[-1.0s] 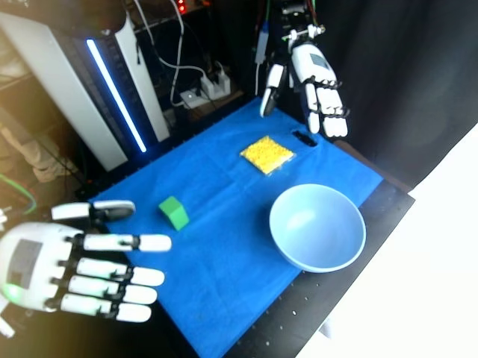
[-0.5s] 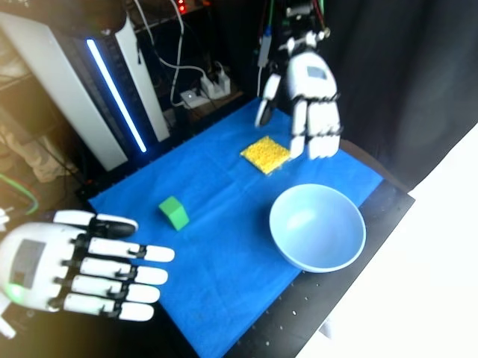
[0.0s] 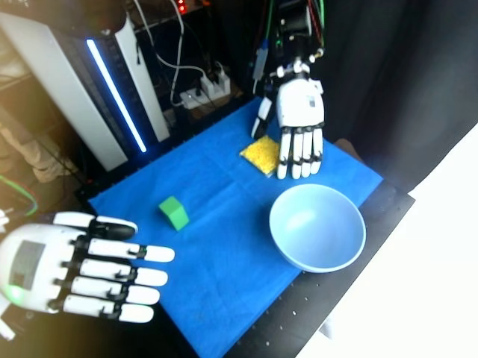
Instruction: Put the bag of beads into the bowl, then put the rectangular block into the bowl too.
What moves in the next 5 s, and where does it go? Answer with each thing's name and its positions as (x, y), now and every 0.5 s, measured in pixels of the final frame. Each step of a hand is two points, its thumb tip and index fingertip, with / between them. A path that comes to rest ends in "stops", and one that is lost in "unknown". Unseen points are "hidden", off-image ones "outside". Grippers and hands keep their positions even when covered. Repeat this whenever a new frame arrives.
bag of yellow beads: (267, 155) (274, 155) (300, 133) (305, 169) (309, 205) (312, 234) stops
green rectangular block: (174, 213) (174, 213) (174, 213) (174, 213) (174, 213) (174, 213) (174, 213) (173, 212) (173, 211) hidden (341, 245)
left robot hand: (137, 230)/(174, 254) (134, 231)/(172, 255) (138, 227)/(177, 253) (141, 211)/(180, 234) (143, 196)/(184, 215) (146, 184)/(190, 201) (156, 188)/(203, 206) (165, 196)/(202, 210) (188, 200)/(216, 208) (252, 190)/(280, 193) (325, 181)/(373, 170)
right robot hand: (255, 137)/(281, 177) (269, 145)/(279, 166) (294, 119)/(311, 134) (283, 119)/(311, 134) (273, 118)/(311, 134) (261, 115)/(308, 130) (249, 110)/(302, 119) (249, 112)/(305, 119) (247, 113)/(302, 120) (241, 113)/(297, 123) (233, 118)/(286, 131)

